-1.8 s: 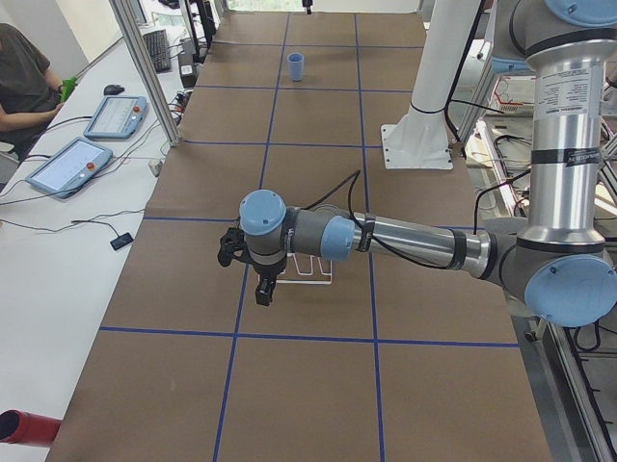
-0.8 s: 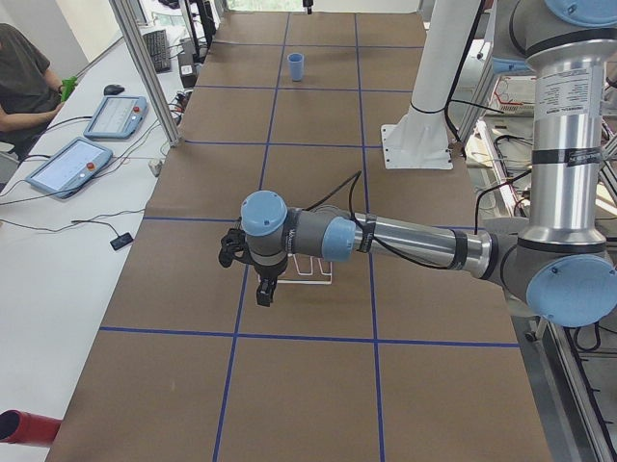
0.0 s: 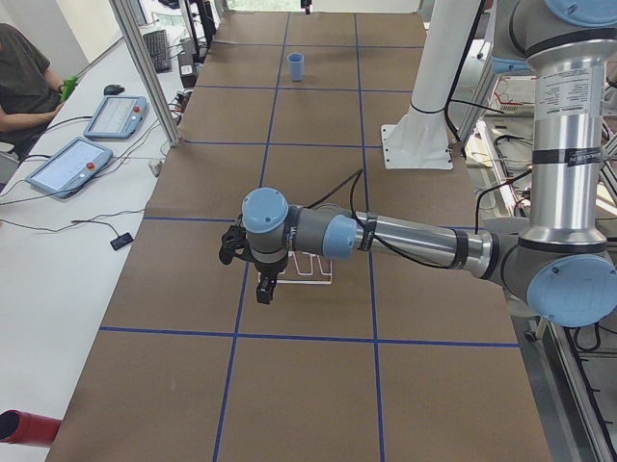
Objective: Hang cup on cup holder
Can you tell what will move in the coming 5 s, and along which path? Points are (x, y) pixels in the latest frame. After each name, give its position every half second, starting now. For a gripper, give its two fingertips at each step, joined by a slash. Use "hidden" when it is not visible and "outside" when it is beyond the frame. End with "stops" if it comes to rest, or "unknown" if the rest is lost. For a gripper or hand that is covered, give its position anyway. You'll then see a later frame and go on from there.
light blue cup: (296, 66) (296, 66) (296, 66) (296, 66) (296, 66) (296, 66) (295, 66) (293, 62) (289, 59) stops
robot's left gripper: (269, 298)/(279, 266) (268, 297)/(279, 266) (268, 297)/(279, 266) (268, 297)/(279, 266) (268, 297)/(278, 266) (269, 298)/(279, 266) (269, 297)/(279, 266) (266, 293)/(277, 262) (259, 270)/(269, 240) (256, 224)/(261, 195) (261, 165)/(261, 137)
robot's right gripper: (304, 11)/(299, 6) (299, 18)/(293, 12) (292, 34)/(289, 28) (292, 47)/(290, 39) (291, 54)/(289, 46) (292, 58)/(291, 50) (292, 58)/(292, 55) (290, 53)/(290, 53) (288, 49)/(288, 49) (282, 48)/(282, 48) (286, 55)/(286, 55)

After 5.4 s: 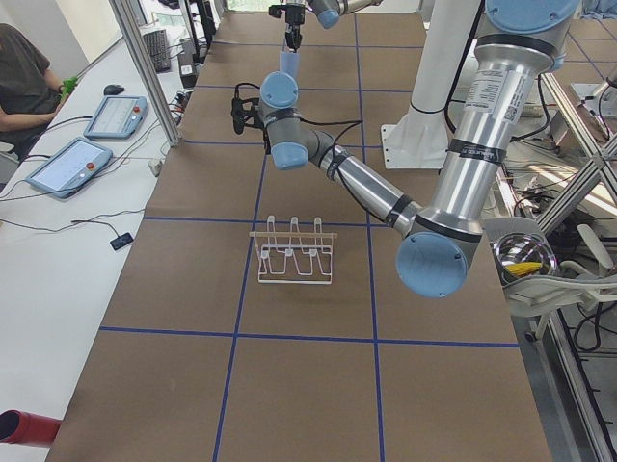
light blue cup: (288, 64) (292, 59) (294, 55) (294, 51) (296, 48) (301, 46) (306, 45) (312, 45) (317, 44) stops
robot's left gripper: (269, 144)/(266, 115) (281, 123)/(274, 96) (286, 107)/(279, 80) (290, 93)/(281, 67) (296, 89)/(284, 65) (304, 82)/(292, 58) (310, 75)/(297, 52) (315, 70)/(302, 47) (320, 69)/(307, 46) (324, 67)/(311, 45) (327, 66)/(314, 44)
robot's right gripper: (290, 57)/(290, 57) (292, 53)/(292, 53) (298, 50)/(298, 51) (297, 51)/(297, 52) (298, 52)/(299, 53) (304, 49)/(305, 50) (311, 50)/(311, 51) (316, 50)/(317, 51) (319, 50)/(320, 51) stops

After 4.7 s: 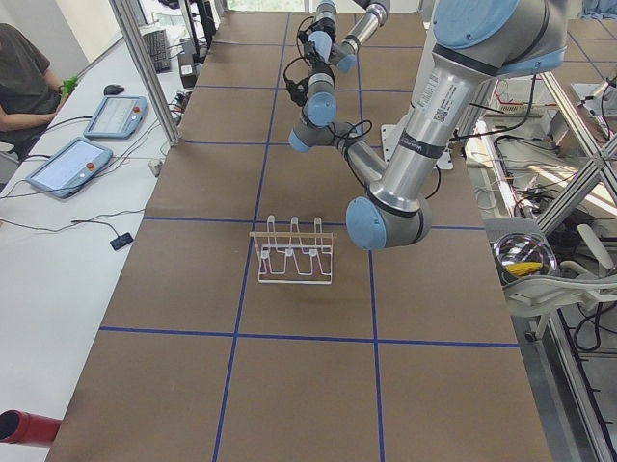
light blue cup: (319, 45) (320, 46) (321, 46) (309, 54) (284, 70) (259, 104) (235, 140) (235, 165) (242, 186) (257, 198) (261, 203)
robot's left gripper: (325, 67)/(312, 45) (327, 65)/(315, 44) (327, 62)/(317, 45) (324, 63)/(314, 46) (291, 84)/(284, 63) (251, 118)/(249, 94) (237, 152)/(238, 129) (232, 181)/(233, 160) (243, 192)/(243, 172) (258, 205)/(258, 186) (262, 209)/(262, 190)
robot's right gripper: (321, 52)/(322, 53) (322, 53)/(323, 54) (322, 51)/(324, 54) (313, 35)/(321, 57) (294, 34)/(296, 55) (279, 45)/(278, 57) (275, 36)/(271, 38) (279, 32)/(274, 30) (281, 30)/(277, 25) (284, 28)/(280, 22) (284, 18)/(278, 10)

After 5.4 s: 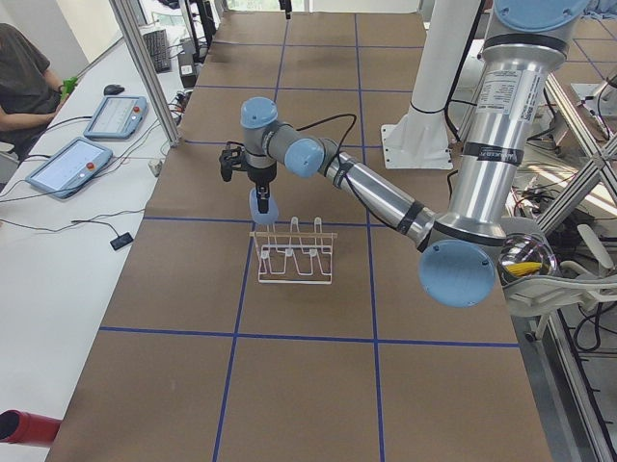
light blue cup: (263, 206) (267, 211) (271, 215) (274, 221) (276, 228) (276, 229) (276, 229) hidden hidden hidden hidden
robot's left gripper: (263, 212)/(263, 193) (267, 216)/(267, 198) (272, 222)/(272, 205) (274, 227)/(275, 210) (274, 226)/(275, 204) (267, 219)/(271, 196) (231, 269)/(245, 243) (231, 299)/(244, 268) (243, 303)/(254, 271) (247, 300)/(257, 268) (248, 297)/(259, 265)
robot's right gripper: (284, 16)/(278, 8) (284, 17)/(278, 8) (284, 18)/(278, 10) (284, 19)/(279, 11) (284, 19)/(278, 10) (283, 17)/(277, 9) (281, 15)/(275, 6) (283, 15)/(278, 6) (288, 16)/(284, 7) (290, 15)/(287, 6) (295, 14)/(292, 5)

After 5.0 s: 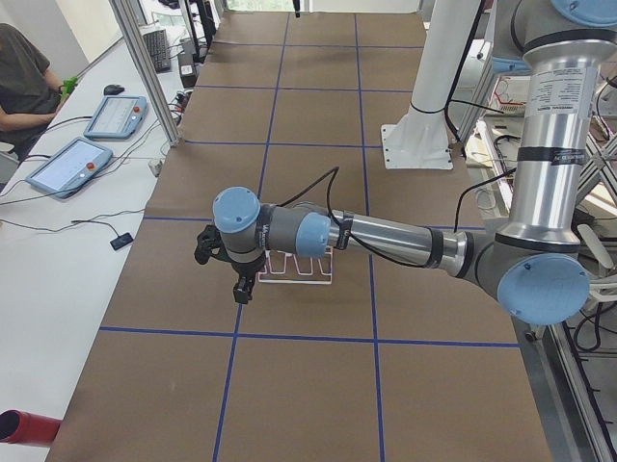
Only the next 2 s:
robot's left gripper: (248, 297)/(259, 265) (254, 294)/(265, 263) (261, 293)/(272, 261) stops

